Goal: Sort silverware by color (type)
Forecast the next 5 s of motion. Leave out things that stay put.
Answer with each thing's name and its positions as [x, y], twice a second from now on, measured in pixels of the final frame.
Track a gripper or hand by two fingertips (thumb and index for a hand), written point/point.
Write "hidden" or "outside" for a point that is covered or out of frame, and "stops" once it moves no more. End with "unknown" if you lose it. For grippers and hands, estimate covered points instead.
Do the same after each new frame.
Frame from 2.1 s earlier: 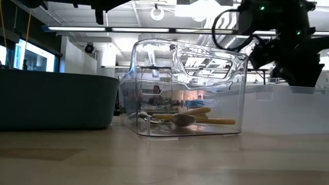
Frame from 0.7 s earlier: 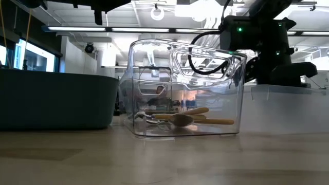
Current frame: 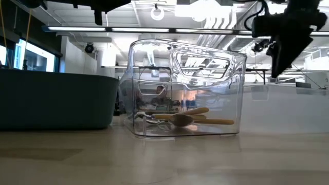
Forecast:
robot's left gripper: outside outside outside outside [131, 1]/[131, 1] [131, 1]/[131, 1] [131, 11]/[131, 5] [131, 9]/outside outside outside outside
robot's right gripper: [277, 75]/[274, 79] [212, 31]/[212, 43] [194, 4]/[194, 12] [193, 5]/[193, 5] [193, 6]/[193, 6] [194, 5]/[194, 5] [194, 9]/[194, 9] [194, 9]/[194, 9] [195, 13]/[195, 13] [196, 19]/[196, 19] [197, 24]/[197, 24]

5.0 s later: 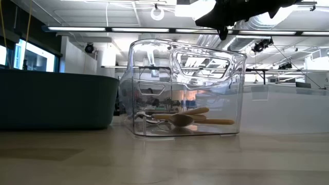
teal-handled metal spoon: hidden hidden hidden hidden hidden [114, 5] [133, 13] [139, 14] [142, 15] [158, 18] [168, 18]
robot's left gripper: outside outside outside outside outside outside [140, 5]/[140, 5] [140, 6]/[140, 6] [141, 6]/[141, 6] [159, 10]/[159, 10] [170, 13]/[170, 13]
robot's right gripper: [197, 24]/[197, 24] [198, 28]/[198, 28] [199, 28]/[199, 28] [199, 28]/[199, 28] [199, 28]/[199, 28] [199, 27]/[199, 27] [197, 25]/[197, 25] [191, 25]/[191, 25] [174, 12]/[174, 12] [165, 21]/[167, 34] [165, 16]/[166, 30]

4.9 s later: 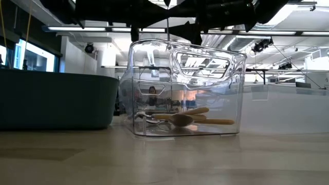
teal-handled metal spoon: [168, 18] [169, 19] [168, 20] [168, 20] [170, 19] [183, 18] [196, 21] [195, 20] [221, 36] [264, 64] [283, 89]
robot's left gripper: [169, 14]/[169, 14] [170, 14]/[170, 14] [170, 16]/[170, 14] [169, 17]/[170, 12] [161, 15]/[161, 4] [138, 8]/outside [134, 15]/[133, 6] [133, 10]/[133, 10] stops
robot's right gripper: [165, 16]/[166, 30] [165, 22]/[166, 27] [166, 25]/[166, 25] [166, 26]/[166, 26] [166, 26]/[166, 26] [183, 24]/[183, 24] [197, 34]/[197, 34] [195, 31]/[195, 31] [207, 24]/[207, 24] [278, 69]/[278, 69] [280, 97]/[280, 97]

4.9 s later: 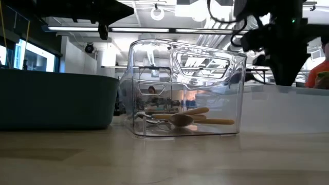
person's hand: [318, 77]/[327, 77] [320, 72]/[328, 75] [321, 70]/[328, 73] outside [327, 57]/[328, 63] [313, 58]/[320, 64] [294, 60]/[307, 65] [275, 65]/[287, 68] outside outside [263, 75]/[273, 78]
robot's right gripper: [280, 91]/[280, 91] [270, 112]/[270, 112] [274, 121]/[273, 121] [272, 122]/[270, 121] [285, 118]/[278, 117] [249, 72]/[247, 77] [190, 13]/[191, 22] [188, 13]/[189, 21] [189, 16]/[189, 17] [198, 33]/[198, 33] [199, 29]/[199, 29]

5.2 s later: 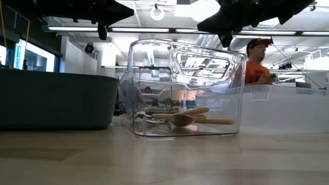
person's hand: [263, 75]/[273, 78] [281, 69]/[288, 73] [298, 66]/[310, 69] [316, 63]/[324, 66] [327, 61]/[328, 65] outside outside outside outside outside outside
robot's left gripper: [133, 12]/[133, 12] [135, 10]/[135, 7] outside outside outside outside outside outside outside outside outside
robot's right gripper: [198, 29]/[198, 29] [199, 31]/[199, 31] [200, 34]/[200, 34] [201, 38]/[201, 38] [202, 43]/[202, 43] [204, 46]/[204, 46] stops

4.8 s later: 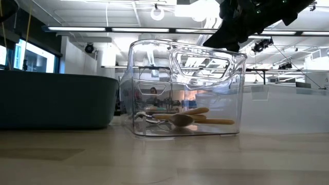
thin silver utensil: hidden hidden hidden hidden hidden [138, 10] [138, 10] [138, 10] [138, 12] [146, 13] [155, 14]
robot's left gripper: outside outside outside [138, 4]/[138, 4] [140, 12]/[140, 11] [140, 10]/[140, 10] [140, 10]/[140, 10] [140, 10]/[140, 10] [141, 11]/[141, 11] [145, 19]/[145, 19] [160, 20]/[160, 19]
robot's right gripper: [204, 47]/[204, 47] [205, 48]/[205, 48] [199, 36]/[199, 36] [195, 18]/[195, 18] [195, 18]/[195, 18] [195, 19]/[195, 19] [195, 19]/[195, 19] [196, 21]/[196, 21] [194, 24]/[194, 24] [173, 11]/[174, 23] outside/[156, 15]

